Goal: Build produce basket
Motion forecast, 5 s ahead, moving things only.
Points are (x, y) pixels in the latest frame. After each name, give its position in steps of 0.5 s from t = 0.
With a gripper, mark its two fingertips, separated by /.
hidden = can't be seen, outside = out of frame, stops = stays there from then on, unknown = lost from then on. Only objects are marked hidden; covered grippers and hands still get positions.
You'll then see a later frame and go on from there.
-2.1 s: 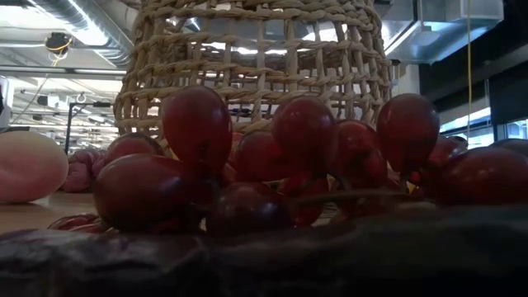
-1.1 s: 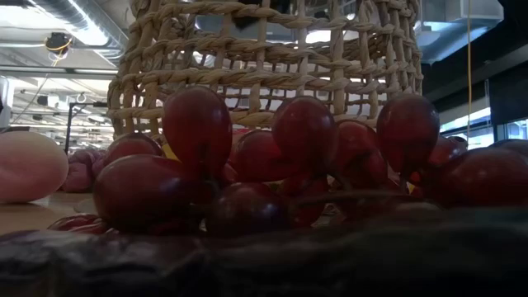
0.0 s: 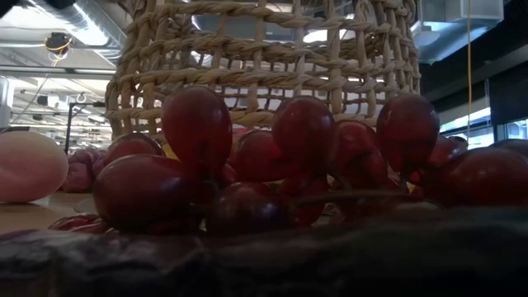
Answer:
pink peach: (23, 167) (23, 167) (23, 167) (28, 167) (34, 167) (39, 167) (47, 167) (54, 167) (56, 167) (57, 167) (61, 167)
left gripper: outside (0, 132)/(0, 120) (0, 166)/(0, 151) (0, 177)/(0, 160) (0, 177)/(4, 163) (0, 177)/(10, 163) (0, 174)/(18, 161) (9, 164)/(25, 156) (14, 158)/(25, 154) (14, 161)/(24, 157) (15, 165)/(25, 161)

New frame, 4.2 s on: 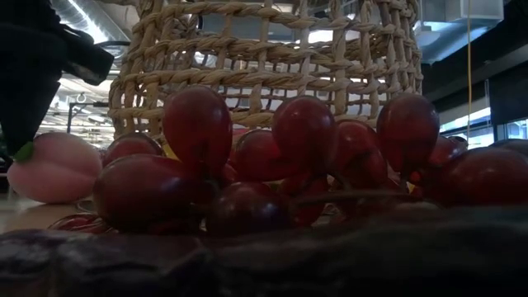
pink peach: (55, 167) (59, 167) (62, 167) (65, 167) (64, 159) (61, 115) (53, 46) (130, 5) hidden hidden (253, 25)
left gripper: (13, 158)/(23, 155) (14, 163)/(24, 159) (15, 167)/(25, 163) (16, 172)/(26, 167) (15, 162)/(25, 157) (15, 105)/(22, 101) (0, 35)/(0, 31) outside outside outside outside

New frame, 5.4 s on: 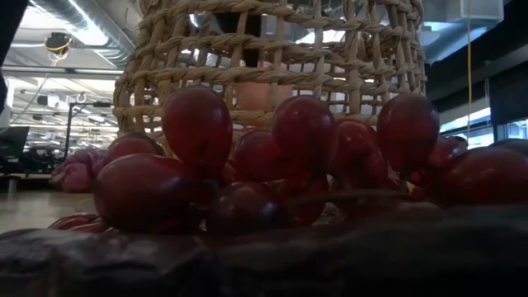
woven wicker basket: (271, 96) (264, 99) stops
pink peach: (263, 91) (261, 134) (261, 134) (260, 139) (259, 149) stops
left gripper: (248, 71)/(256, 69) (246, 107)/(256, 106) (246, 107)/(256, 106) (238, 111)/(257, 109) (220, 99)/(255, 97) (214, 54)/(246, 54) outside outside outside outside outside
right gripper: outside outside outside outside outside outside outside (387, 62)/(412, 64) (387, 125)/(421, 124) (374, 167)/(410, 167) (377, 176)/(409, 176)

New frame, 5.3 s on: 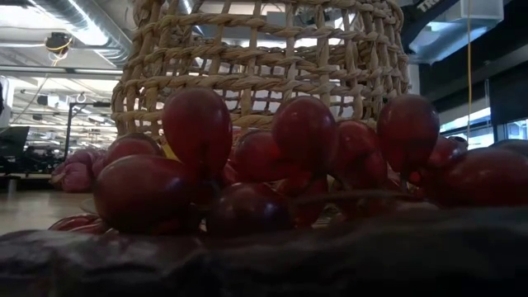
woven wicker basket: (261, 101) (261, 101) (261, 101) (261, 101) (261, 101) (270, 103) (277, 104) (277, 104) (266, 103) stops
yellow pear: hidden hidden (332, 10) hidden (260, 49) (260, 97) (261, 141) (261, 153) (254, 155) stops
right gripper: (375, 172)/(403, 172) (366, 125)/(393, 125) (332, 43)/(360, 43) outside (257, 45)/(285, 48) (257, 92)/(282, 94) (257, 125)/(281, 125) (256, 124)/(284, 124) outside outside outside

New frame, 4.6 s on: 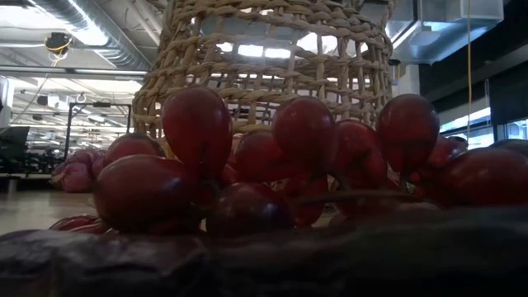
woven wicker basket: (264, 102) (266, 103) (254, 100) (234, 96) stops
left gripper: outside outside (130, 8)/(136, 8) outside outside outside outside (144, 10)/(152, 10) stops
right gripper: outside outside (320, 63)/(337, 65) (320, 12)/(339, 18) (350, 25)/(371, 28) (366, 45)/(388, 45) (357, 83)/(383, 84) (347, 121)/(377, 123) (339, 145)/(370, 148) (334, 160)/(363, 163) (341, 172)/(364, 174)

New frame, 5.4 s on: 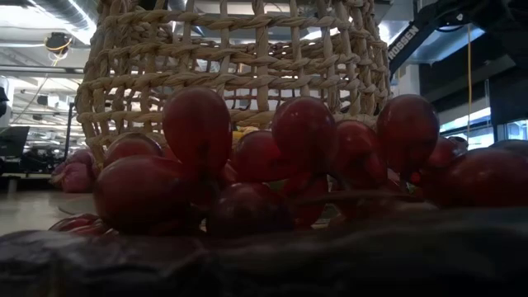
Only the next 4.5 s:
green vegetable: hidden hidden hidden (353, 29) (314, 19) (290, 13) (290, 12) (284, 12) (265, 4) (244, 11)
left gripper: (144, 10)/(152, 10) (144, 10)/(152, 10) (144, 10)/(152, 10) (144, 10)/(152, 10) (173, 11)/(182, 11) (191, 12)/(200, 12) outside outside outside outside
right gripper: (346, 175)/(363, 175) (344, 143)/(361, 143) (342, 111)/(358, 111) (345, 25)/(363, 25) (304, 10)/(326, 10) (279, 1)/(304, 1) (278, 0)/(303, 0) (271, 0)/(298, 0) (253, 0)/(278, 0) (231, 5)/(258, 5)

